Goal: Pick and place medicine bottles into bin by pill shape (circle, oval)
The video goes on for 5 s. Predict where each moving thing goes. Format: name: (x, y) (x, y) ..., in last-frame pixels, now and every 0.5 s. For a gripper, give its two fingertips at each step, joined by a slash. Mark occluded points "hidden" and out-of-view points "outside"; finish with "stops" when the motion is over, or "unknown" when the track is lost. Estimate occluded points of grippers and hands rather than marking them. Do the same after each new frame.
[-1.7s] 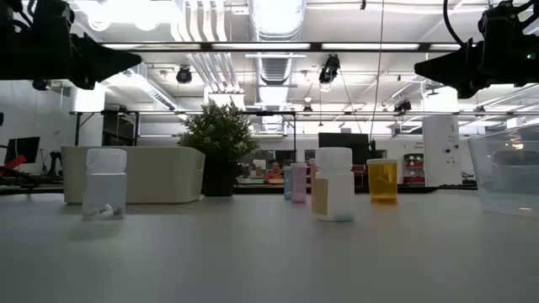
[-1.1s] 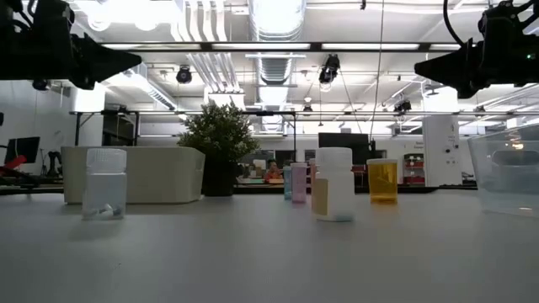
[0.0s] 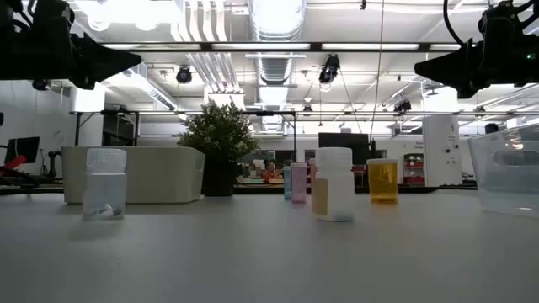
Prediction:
robot's left gripper: (140, 67)/(140, 67) (140, 67)/(140, 67) (140, 67)/(140, 67) (140, 67)/(140, 67) (140, 67)/(140, 67) (138, 52)/(138, 52) (136, 43)/(136, 43) (133, 31)/(133, 31) (120, 4)/(120, 4) (128, 14)/(128, 14) (131, 10)/(131, 10)
robot's right gripper: (412, 82)/(411, 83) (412, 82)/(411, 83) (412, 82)/(411, 83) (412, 82)/(411, 83) (412, 79)/(412, 84) (412, 84)/(412, 87) (412, 87)/(414, 89) (411, 74)/(412, 77) (392, 55)/(394, 58) (370, 62)/(372, 65) (338, 71)/(341, 73)

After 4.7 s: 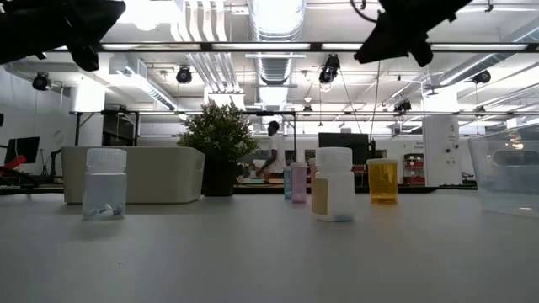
robot's left gripper: (130, 13)/(130, 13) (132, 11)/(132, 11) (132, 10)/(132, 10) (133, 12)/(133, 12) (134, 14)/(134, 14) (135, 13)/(135, 13) (141, 24)/(140, 24) (141, 25)/(141, 25) (141, 21)/(141, 21) outside (142, 4)/(142, 4)
robot's right gripper: (354, 61)/(357, 64) (338, 85)/(341, 86) (349, 115)/(352, 115) (346, 119)/(355, 120) (337, 117)/(356, 115) (349, 123)/(357, 116) (356, 98)/(364, 96) (366, 90)/(372, 89) (366, 91)/(366, 93) (377, 113)/(377, 113) (391, 148)/(388, 144)

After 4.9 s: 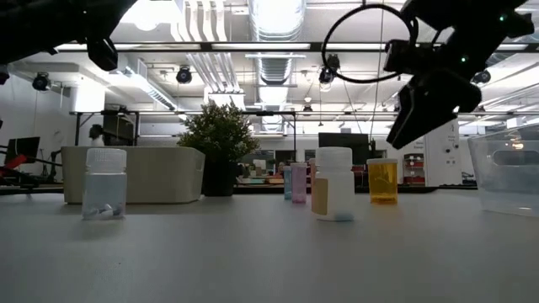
amber pill bottle: (382, 181) (382, 181) (382, 181) (372, 166) (362, 152) (343, 124) (278, 105) (200, 95) (151, 113) hidden hidden
robot's left gripper: (142, 3)/(142, 3) (143, 4)/(143, 4) (143, 6)/(143, 6) (143, 6)/(143, 6) (145, 9)/(145, 9) (144, 12)/(144, 12) outside outside stops
robot's right gripper: (393, 143)/(388, 140) (385, 159)/(383, 159) (380, 168)/(379, 166) (378, 166)/(377, 165) (370, 152)/(370, 152) (339, 106)/(343, 111) (274, 64)/(281, 74) (189, 61)/(201, 69) (152, 93)/(166, 98) (154, 142)/(167, 144) (161, 153)/(173, 153)

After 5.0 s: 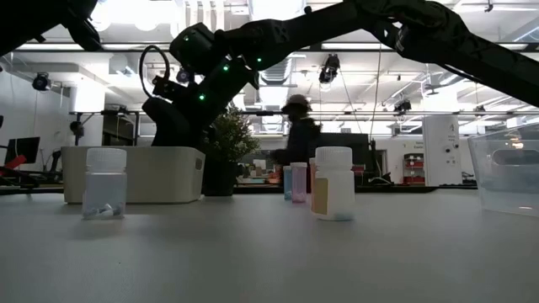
robot's left gripper: outside outside outside outside outside outside outside (272, 32)/(272, 32) (308, 89)/(308, 89) (294, 149)/(294, 149) (297, 156)/(300, 158)
robot's right gripper: (161, 153)/(173, 153) (159, 153)/(176, 154) (184, 101)/(197, 104) (239, 45)/(245, 56) (320, 44)/(319, 62) (362, 46)/(351, 61) (373, 21)/(361, 35) (397, 12)/(383, 27) outside/(397, 8) (407, 25)/(394, 41) (378, 89)/(369, 96)

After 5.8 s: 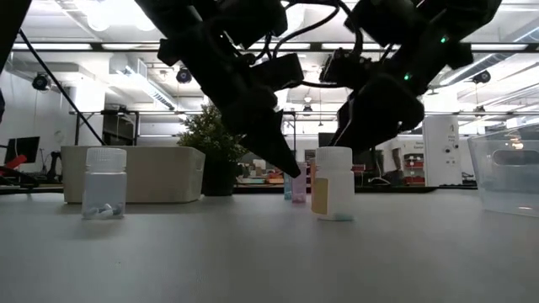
red pill bottle: (320, 183) (320, 183) (326, 172) (376, 119) (496, 79) (529, 114) (527, 139) (525, 164) (524, 179) stops
robot's left gripper: (294, 166)/(296, 169) (296, 164)/(299, 167) (291, 166)/(292, 168) (292, 124)/(292, 124) (293, 118)/(293, 118) (302, 105)/(302, 105) (301, 50)/(301, 50) stops
robot's right gripper: (327, 160)/(323, 159) (316, 166)/(314, 165) (316, 164)/(315, 163) (371, 93)/(367, 99) (500, 56)/(486, 68) (530, 107)/(514, 113) (521, 142)/(505, 143) (521, 161)/(504, 158) (534, 153)/(506, 151) (522, 80)/(495, 89) (463, 11)/(442, 25)

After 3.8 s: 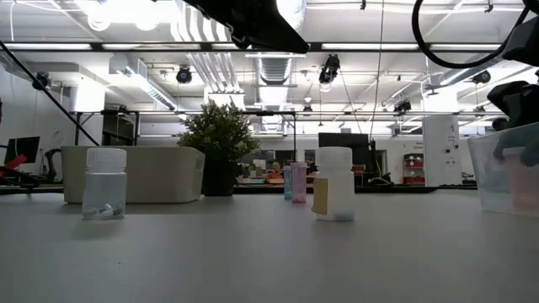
blue pill bottle: (290, 183) (290, 183) (290, 183) (290, 183) (290, 183) (290, 183) (290, 183) (290, 183) (290, 183) (290, 183) (294, 166)
robot's left gripper: (303, 47)/(303, 47) (303, 48)/(303, 48) (303, 48)/(303, 48) (303, 46)/(303, 46) (278, 36)/(278, 35) (239, 25)/(239, 25) (203, 28)/(203, 28) (192, 27)/(192, 27) stops
robot's right gripper: (527, 156)/(502, 154) (529, 117)/(502, 120) (489, 34)/(465, 47) (416, 18)/(405, 28) (357, 44)/(357, 54) (310, 75)/(319, 82) (297, 128)/(309, 129) (285, 155)/(300, 154) (289, 166)/(302, 165) stops

